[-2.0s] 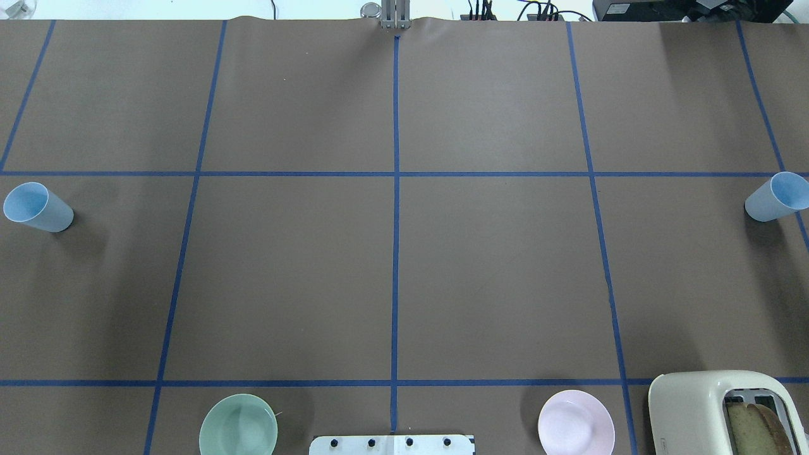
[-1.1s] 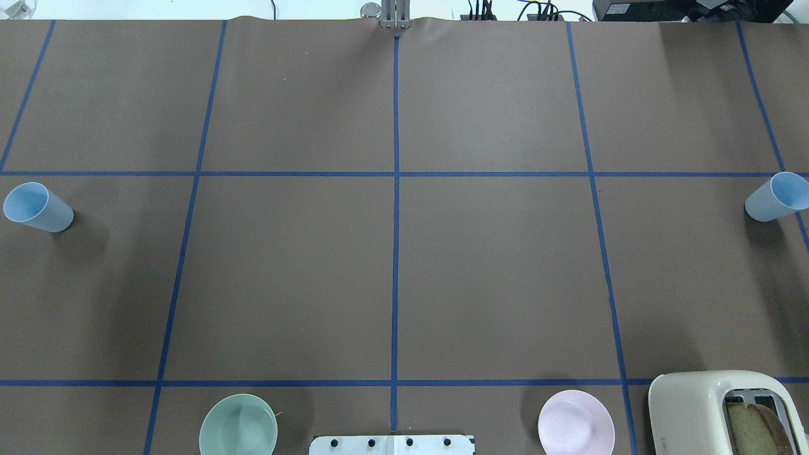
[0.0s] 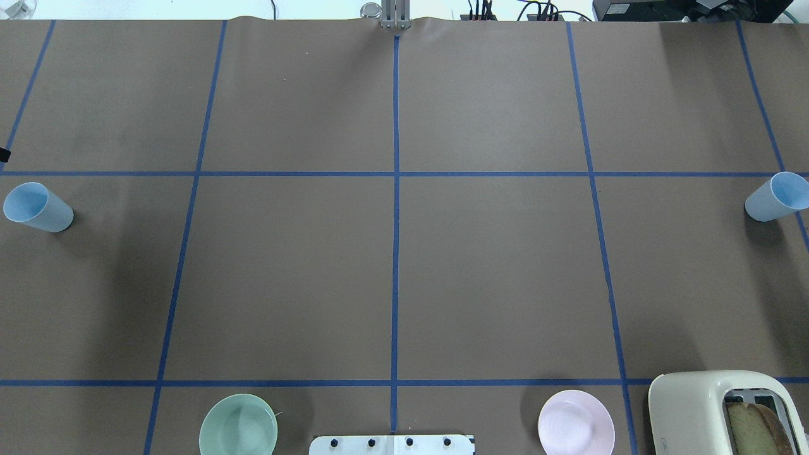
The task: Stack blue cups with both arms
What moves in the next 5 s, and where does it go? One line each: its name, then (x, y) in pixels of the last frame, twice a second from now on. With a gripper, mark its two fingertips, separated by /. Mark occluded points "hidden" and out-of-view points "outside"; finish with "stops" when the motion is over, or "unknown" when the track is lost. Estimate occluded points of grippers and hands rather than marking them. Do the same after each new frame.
light blue cup: (39, 207) (39, 207) (39, 207) (39, 207) (39, 207) (46, 200) (69, 178) (139, 155) (218, 154) (259, 161) (279, 170)
robot's left gripper: outside/(1, 155) outside/(13, 170) outside/(24, 184) outside/(32, 193) (11, 192)/(34, 200) (28, 194)/(29, 195) (52, 172)/(53, 172) (121, 151)/(123, 151) (198, 152)/(199, 151) (241, 164)/(243, 164) (259, 174)/(261, 174)
robot's right gripper: outside outside outside outside outside outside outside outside outside (808, 189)/outside (800, 194)/outside

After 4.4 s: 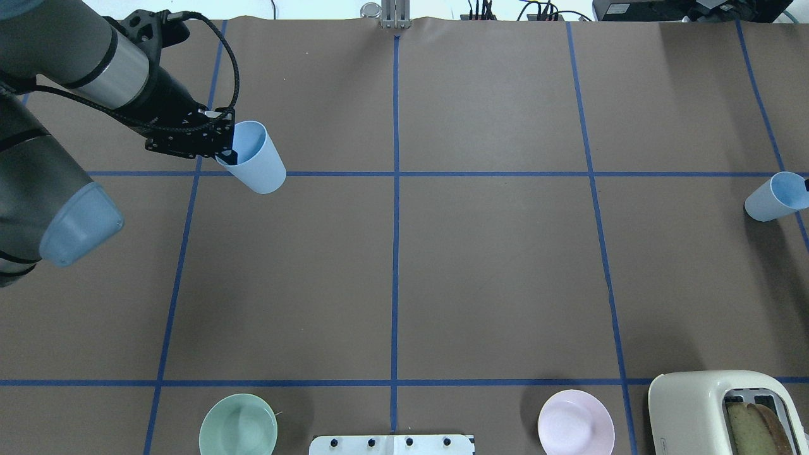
light blue cup: (254, 158) (273, 167) (292, 176) (316, 185) (340, 195) (360, 203) (380, 211) (389, 218) (394, 225) (398, 231) (399, 233)
light blue cup: (777, 197) (777, 197) (777, 197) (779, 197) (780, 181) (777, 145) (774, 108) (771, 90) (767, 79) (765, 71) (763, 69)
robot's left gripper: (231, 160)/(232, 159) (255, 172)/(257, 172) (269, 178)/(271, 177) (295, 190)/(297, 189) (314, 191)/(315, 190) (338, 196)/(340, 196) (360, 210)/(362, 210) (367, 211)/(368, 211) (374, 222)/(375, 222) (376, 227)/(378, 227) (373, 229)/(388, 228)
robot's right gripper: outside (802, 194)/outside (795, 193)/outside (794, 195)/outside (804, 192)/(807, 192) (805, 170)/(807, 169) (805, 112)/(807, 112) (797, 71)/(799, 71) (796, 66)/(798, 66) stops

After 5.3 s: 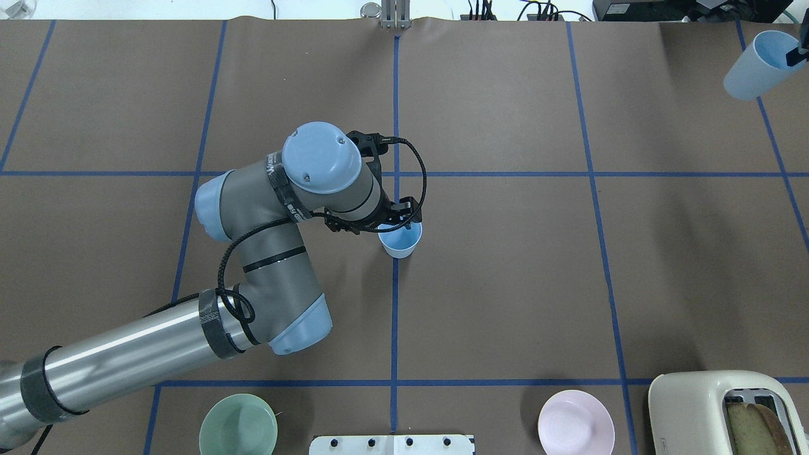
light blue cup: (761, 66) (683, 77) (596, 123) (518, 165) (472, 186) (437, 190) (411, 197) (399, 208) (398, 212) stops
robot's left gripper: (361, 226)/(401, 221) (289, 173)/(340, 170) (135, 95)/(185, 99) (17, 56)/(65, 66) outside outside outside stops
robot's right gripper: (789, 61)/(792, 61) (716, 72)/(718, 73) (614, 121)/(616, 122) (542, 172)/(545, 173) (496, 189)/(498, 190) (462, 192)/(465, 193) (433, 196)/(435, 197) (423, 207)/(425, 208) (416, 214)/(419, 215) stops

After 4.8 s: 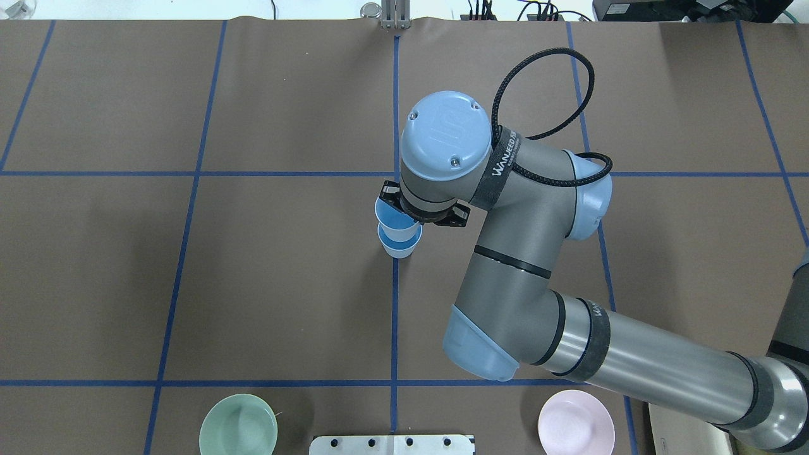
robot's right gripper: (420, 217)/(422, 218) (420, 219)/(422, 220) (417, 218)/(419, 219) (411, 216)/(424, 220) (406, 179)/(457, 194) (504, 114)/(559, 125) (652, 100)/(708, 101) (761, 106)/outside (798, 111)/outside (799, 106)/outside (799, 105)/outside

